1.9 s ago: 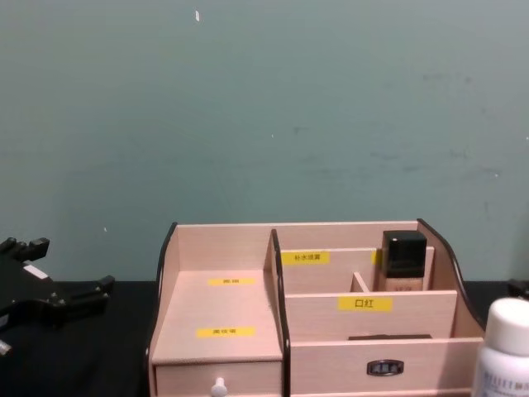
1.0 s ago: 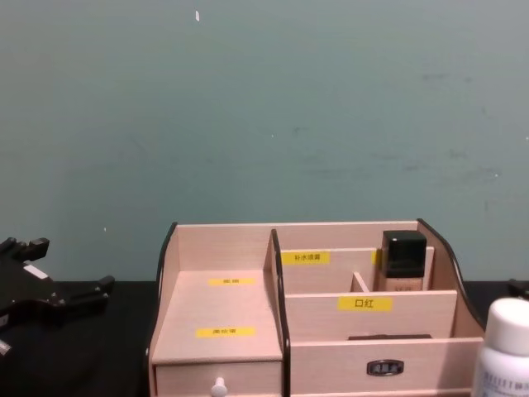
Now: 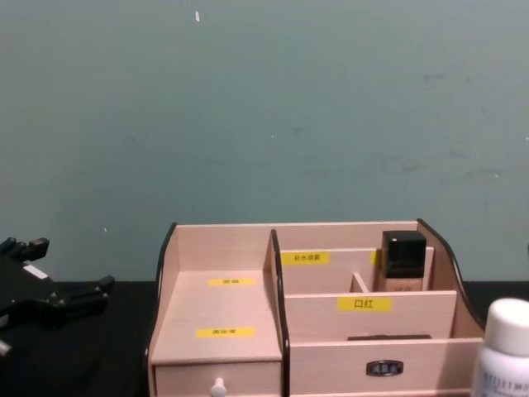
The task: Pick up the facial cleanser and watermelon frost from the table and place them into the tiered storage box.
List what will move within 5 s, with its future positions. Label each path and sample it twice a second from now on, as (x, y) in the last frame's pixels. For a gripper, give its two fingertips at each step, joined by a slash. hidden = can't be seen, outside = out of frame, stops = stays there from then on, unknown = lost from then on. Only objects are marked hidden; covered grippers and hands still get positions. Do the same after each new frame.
right gripper: outside outside outside outside outside (492, 393)/(527, 352) (482, 379)/(527, 343) (476, 385)/(520, 351) (478, 381)/(515, 355) (481, 378)/(511, 358) (481, 378)/(508, 361)

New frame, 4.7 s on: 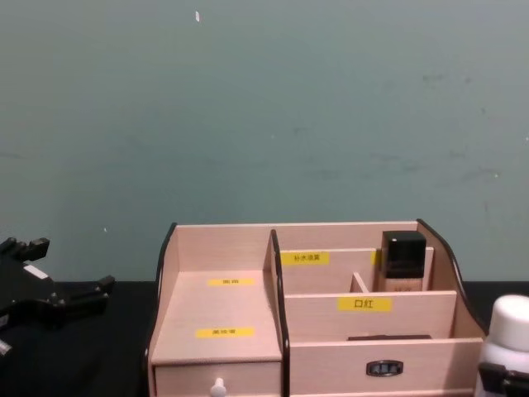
white spray bottle: (506, 393) (504, 394) (501, 384) (478, 335) (433, 271) (389, 230) (347, 191) (333, 196) (327, 205) (325, 222) (327, 241)
right gripper: (482, 376)/(509, 360) (481, 379)/(508, 362) (477, 367)/(504, 351) (451, 315)/(480, 299) (403, 250)/(433, 234) (360, 208)/(388, 194) (318, 168)/(346, 156) (303, 173)/(330, 161) (297, 184)/(325, 171) (297, 201)/(324, 188) (300, 220)/(328, 207)

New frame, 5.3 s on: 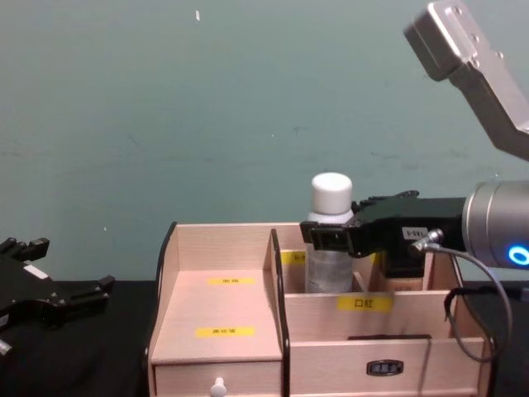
white spray bottle: (330, 251) (331, 262) stops
right gripper: (303, 232)/(332, 218) (299, 237)/(342, 212) (303, 221)/(357, 192) (345, 224)/(405, 183) outside outside outside (388, 395)/(431, 395) (381, 395)/(426, 395) (377, 395)/(421, 395) (374, 395)/(417, 395)

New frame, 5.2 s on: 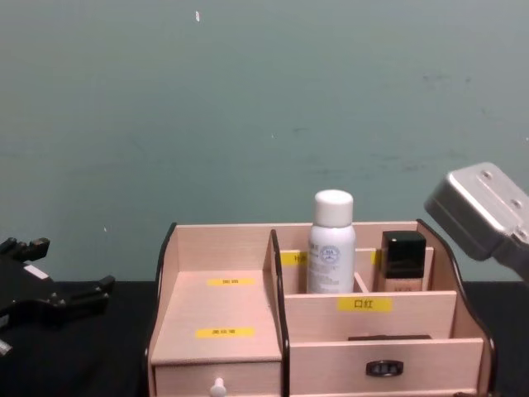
clear jar with blue lid: hidden hidden hidden hidden (357, 395) (294, 346) (241, 299) (239, 296) (237, 294) (237, 295) (237, 300)
right gripper: (374, 395)/(416, 395) (377, 395)/(408, 395) (379, 395)/(406, 395) (371, 395)/(400, 393) (331, 395)/(369, 375) (267, 343)/(314, 307) (207, 292)/(248, 270) (206, 290)/(246, 268) (204, 287)/(245, 266) (202, 285)/(247, 261) (199, 280)/(255, 251)

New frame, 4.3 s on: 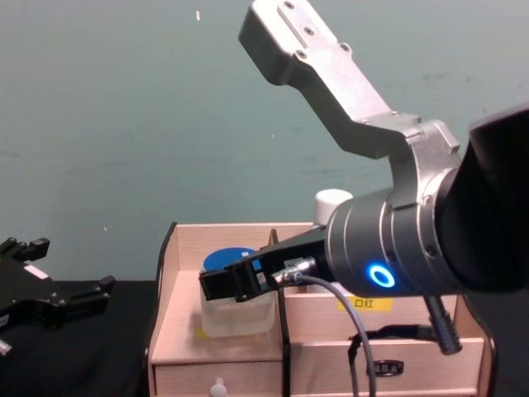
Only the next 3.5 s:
clear jar with blue lid: (236, 293) (237, 298) (237, 302) stops
right gripper: (203, 286)/(244, 265) (200, 282)/(252, 255) (198, 278)/(260, 245) (229, 218)/(302, 182) (303, 127)/(386, 88) (428, 120)/(504, 83) (490, 190)/(527, 153) (495, 235)/(527, 198)

